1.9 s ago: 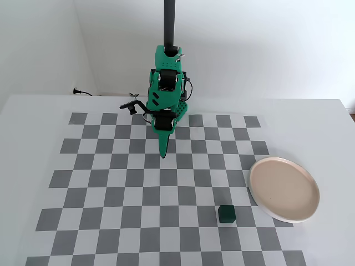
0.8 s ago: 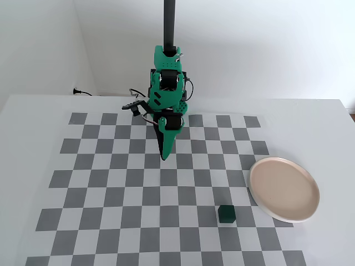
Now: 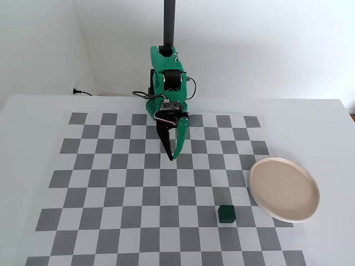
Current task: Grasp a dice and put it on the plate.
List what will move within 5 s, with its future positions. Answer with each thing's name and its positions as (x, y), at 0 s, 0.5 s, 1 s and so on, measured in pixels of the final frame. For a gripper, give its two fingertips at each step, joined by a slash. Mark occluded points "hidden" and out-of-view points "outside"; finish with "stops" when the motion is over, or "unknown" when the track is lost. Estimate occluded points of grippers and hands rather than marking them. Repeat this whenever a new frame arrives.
dark green cube dice: (227, 214) (227, 214) (227, 214) (227, 214) (227, 214) (227, 214) (228, 214) (228, 214) (228, 214) (232, 214) (253, 200)
gripper: (172, 161)/(172, 161) (175, 163)/(187, 162) (190, 169)/(210, 166) (210, 178)/(230, 172) (222, 193)/(242, 186) (224, 214)/(244, 207) (221, 216)/(239, 211) (222, 216)/(239, 211) (222, 217)/(233, 213) (222, 217)/(233, 214) (246, 204)/(257, 199)

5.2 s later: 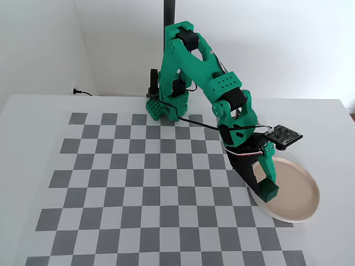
dark green cube dice: (267, 190) (286, 182) (290, 182) (286, 186) stops
gripper: (260, 195)/(270, 189) (288, 182)/(294, 174) (288, 188)/(294, 181) (285, 189)/(293, 180) (281, 184)/(289, 175) (280, 170)/(289, 163) (243, 159)/(248, 157) (213, 158)/(213, 158) (200, 157)/(200, 157) (191, 155)/(191, 155) (188, 155)/(188, 155)

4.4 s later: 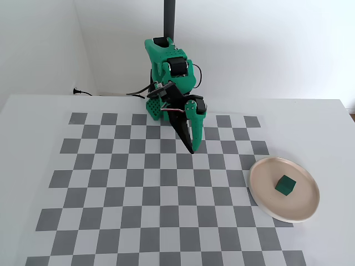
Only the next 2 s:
gripper: (194, 154)/(194, 154) (189, 155)/(189, 155) (182, 160)/(182, 160) (168, 160)/(168, 160) (166, 160)/(166, 160)

